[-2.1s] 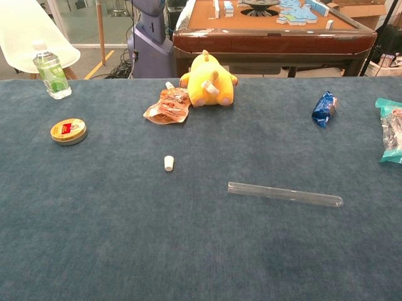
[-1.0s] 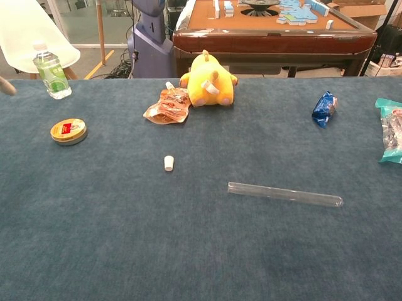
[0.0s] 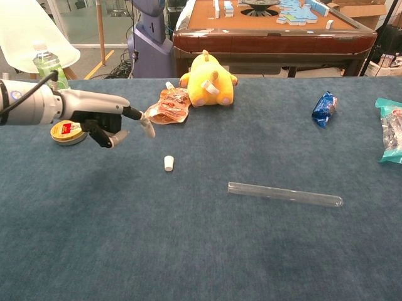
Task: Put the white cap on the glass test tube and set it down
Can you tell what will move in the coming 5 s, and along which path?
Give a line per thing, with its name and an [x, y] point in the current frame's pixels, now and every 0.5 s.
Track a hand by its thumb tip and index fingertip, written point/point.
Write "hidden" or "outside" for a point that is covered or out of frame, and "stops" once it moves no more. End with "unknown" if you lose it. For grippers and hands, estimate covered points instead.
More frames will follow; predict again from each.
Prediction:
white cap: [169, 163] [169, 163] [170, 165] [171, 171] [171, 177] stops
left robot hand: [128, 132]/[153, 137] [142, 145]/[165, 149] [145, 155]/[167, 159] [148, 160]/[171, 165] [142, 165]/[170, 170] [141, 163]/[167, 164] [152, 175]/[170, 161] [161, 182]/[173, 169] [167, 184]/[175, 173] [168, 181]/[175, 173] [170, 181]/[175, 174]

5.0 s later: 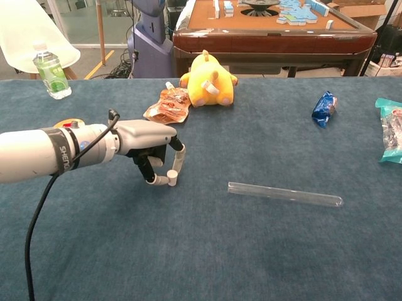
white cap: [172, 177] [163, 151] [143, 131] [134, 131] [136, 139] [140, 145] [140, 143] [132, 108] [119, 44] [121, 30] [136, 37]
glass test tube: [285, 194] [285, 194] [285, 194] [285, 194] [285, 194] [285, 194] [283, 194] [267, 173] [232, 128] [203, 110] [188, 105]
left robot hand: [170, 181]/[175, 174] [161, 154]/[165, 145] [141, 134]/[145, 124] [133, 133]/[136, 124] [134, 141]/[138, 131] [139, 147]/[142, 138] [139, 145]/[142, 136] [131, 111]/[134, 103] [116, 45]/[120, 40] [118, 31]/[122, 27] [134, 38]/[137, 33]
right robot hand: outside outside [365, 139]/[351, 120] [305, 169]/[301, 153] [276, 190]/[275, 175] [269, 200]/[268, 185] [264, 198]/[266, 187] [251, 174]/[254, 164] [220, 126]/[224, 119] [193, 109]/[199, 102] [178, 103]/[184, 96]

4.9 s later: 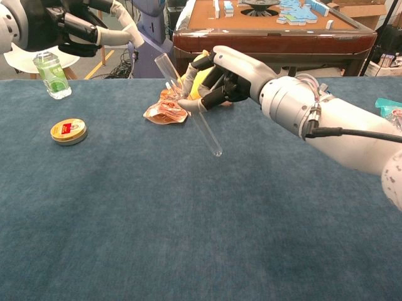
white cap: [134, 36] [146, 41] [152, 45] [152, 47] [151, 50] [153, 52] [156, 49] [158, 56] [175, 92] [190, 139] [189, 156]
glass test tube: [188, 105] [187, 104] [184, 105] [183, 107] [184, 107] [182, 105] [180, 103] [193, 103] [223, 119] [239, 149] [237, 158]
left robot hand: [131, 37]/[135, 32] [144, 42]/[147, 36] [150, 47]/[152, 40] [150, 50]/[151, 41] [149, 53]/[152, 44] [150, 57]/[153, 47] [153, 63]/[155, 46] [144, 63]/[157, 42] [122, 66]/[137, 43] [117, 68]/[134, 44] [119, 75]/[136, 51]
right robot hand: [178, 103]/[185, 97] [176, 102]/[182, 95] [173, 103]/[180, 96] [173, 104]/[180, 97] [173, 104]/[180, 97] [172, 102]/[179, 95] [170, 100]/[177, 94] [182, 102]/[187, 94] [211, 120]/[212, 110] [227, 154]/[227, 142] [224, 164]/[224, 154]

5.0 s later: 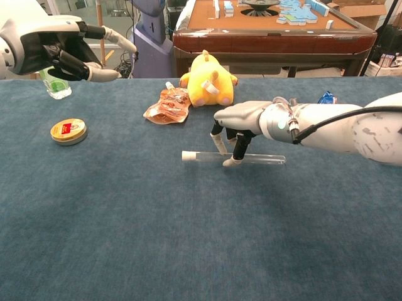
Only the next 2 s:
left robot hand: [119, 75]/[136, 51] [123, 78]/[138, 54] [117, 75]/[132, 51] [71, 78]/[87, 53] outside
right robot hand: [224, 164]/[224, 154] [222, 165]/[223, 155] [223, 156]/[217, 139] [286, 102]/[281, 87] outside

